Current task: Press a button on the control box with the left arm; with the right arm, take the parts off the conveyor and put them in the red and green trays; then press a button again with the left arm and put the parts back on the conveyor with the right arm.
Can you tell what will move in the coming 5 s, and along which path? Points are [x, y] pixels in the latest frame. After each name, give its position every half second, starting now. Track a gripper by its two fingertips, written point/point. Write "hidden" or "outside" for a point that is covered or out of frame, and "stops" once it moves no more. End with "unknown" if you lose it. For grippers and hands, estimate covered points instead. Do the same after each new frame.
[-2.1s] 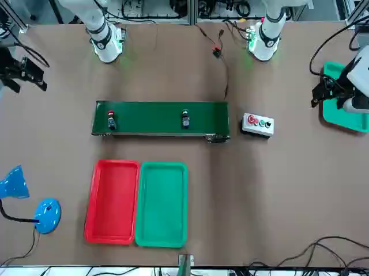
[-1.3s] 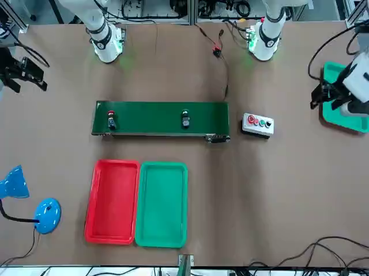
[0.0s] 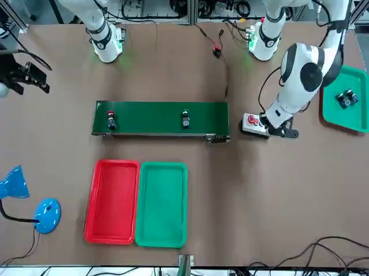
left gripper: [48, 92]/[22, 94] [48, 92]/[22, 94] [48, 92]/[22, 94] [48, 92]/[22, 94] [48, 92]/[22, 94] [48, 92]/[22, 94] [49, 92]/[23, 94] [54, 95]/[29, 97] [70, 104]/[47, 107] [94, 115]/[74, 119] [111, 121]/[95, 124]
right gripper: [262, 125]/[264, 126] [258, 121]/[260, 122] [258, 120]/[259, 121] [256, 120]/[258, 121] [255, 121]/[257, 122] [255, 121]/[257, 122] [257, 121]/[258, 122] [267, 123]/[269, 124] [296, 129]/[298, 130] [317, 118]/[319, 120] [323, 115]/[325, 116]

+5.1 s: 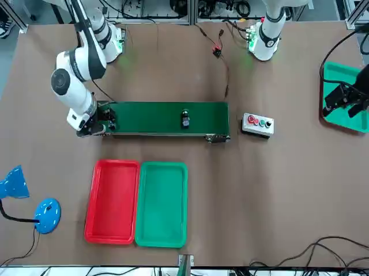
red-capped push button part: [112, 120] [112, 120] [112, 120] [112, 120] [112, 120] [108, 130] [103, 155] [105, 185] stops
left gripper: [115, 122]/[99, 125] [117, 121]/[102, 124] [119, 122]/[104, 124] [117, 121]/[106, 123] [115, 121]/[108, 122] [112, 131]/[105, 132] [106, 156]/[99, 157] [108, 185]/[101, 186] [109, 187]/[101, 189] [110, 183]/[95, 186] [95, 163]/[76, 167]
right gripper: [323, 114]/[326, 116] [320, 111]/[323, 113] [319, 110]/[321, 112] [319, 111]/[321, 113] [318, 110]/[320, 112] stops

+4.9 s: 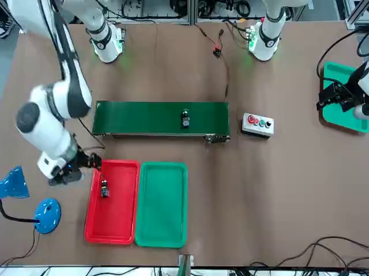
left gripper: [100, 168]/[82, 173] [76, 141]/[54, 143] [57, 119]/[31, 119] [47, 110]/[21, 109] [44, 107]/[18, 105] [60, 103]/[35, 103] [77, 100]/[53, 100] [101, 96]/[79, 98] [147, 95]/[129, 97] [175, 100]/[158, 100] [190, 107]/[175, 107]

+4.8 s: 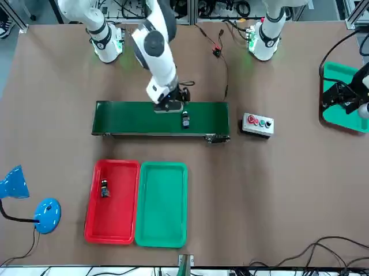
green-capped push button part: [186, 119] [186, 119] [186, 119] [186, 119] [187, 120] [175, 144] [165, 164] [159, 179] [154, 187] stops
left gripper: [187, 102]/[172, 103] [194, 114]/[179, 114] [194, 116]/[179, 116] [194, 118]/[180, 118] [191, 119]/[183, 119] [179, 143]/[171, 143] [169, 163]/[162, 163] [163, 178]/[155, 177] [158, 186]/[150, 186] [157, 187]/[148, 187] [159, 188]/[146, 188]
right gripper: [321, 108]/[323, 110] [320, 109]/[322, 110] [319, 110]/[321, 111] [317, 110]/[319, 112] [319, 112]/[321, 113] [318, 115]/[320, 117] [317, 118]/[320, 119] stops

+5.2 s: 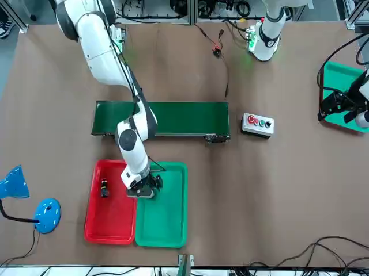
left gripper: [160, 189]/[145, 188] [139, 198]/[122, 195] [98, 174]/[77, 171] [64, 142]/[39, 140] [46, 108]/[22, 111] [32, 103]/[7, 105] [27, 101]/[1, 103] [27, 98]/[0, 100] [28, 96]/[1, 98] [31, 91]/[3, 94] [31, 87]/[4, 90]
right gripper: [318, 120]/[321, 121] [318, 120]/[321, 121] [319, 120]/[321, 121] [319, 120]/[322, 121] [319, 120]/[321, 121] [318, 119]/[320, 121] [317, 115]/[319, 117] [313, 113]/[316, 114] [309, 112]/[311, 113] [289, 113]/[291, 114] [291, 113]/[293, 114]

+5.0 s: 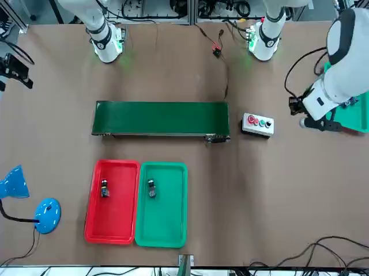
left gripper: [31, 87]/[4, 90] [32, 86]/[5, 89] [32, 86]/[5, 89] [32, 86]/[5, 89] [32, 86]/[5, 89] [32, 86]/[5, 89] [32, 86]/[5, 89] [38, 94]/[12, 97] [44, 102]/[18, 105] [58, 123]/[33, 126] [73, 147]/[50, 150]
right gripper: [291, 113]/[293, 114] [274, 116]/[276, 117] [269, 118]/[270, 119] [264, 121]/[266, 122] [262, 122]/[264, 123] [262, 123]/[263, 124] [264, 124]/[265, 125] [283, 115]/[285, 116] [302, 106]/[304, 108] [314, 103]/[317, 104] [316, 106]/[318, 108]

